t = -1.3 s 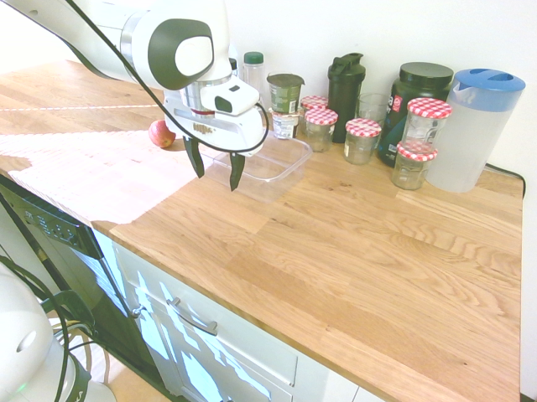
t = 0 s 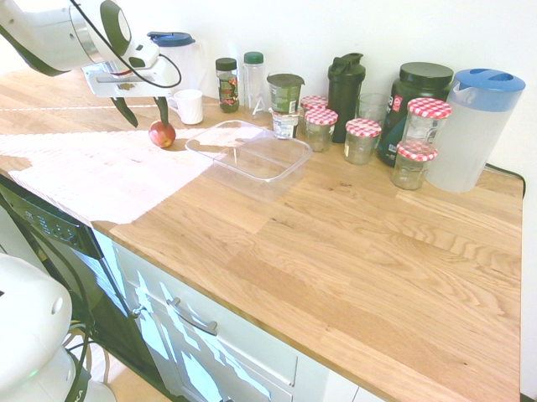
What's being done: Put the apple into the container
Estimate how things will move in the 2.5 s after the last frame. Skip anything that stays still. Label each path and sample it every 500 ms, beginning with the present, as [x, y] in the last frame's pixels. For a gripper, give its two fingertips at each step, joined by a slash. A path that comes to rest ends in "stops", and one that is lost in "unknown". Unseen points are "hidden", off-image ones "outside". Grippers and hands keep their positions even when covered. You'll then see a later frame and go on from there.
red apple: [162, 134] [162, 134] [163, 134] [164, 132] [191, 105] [258, 130]
gripper: [166, 123]/[137, 123] [178, 129]/[151, 132] [179, 135]/[153, 137] [176, 135]/[155, 137] [202, 103]/[181, 101] [274, 140]/[251, 133]

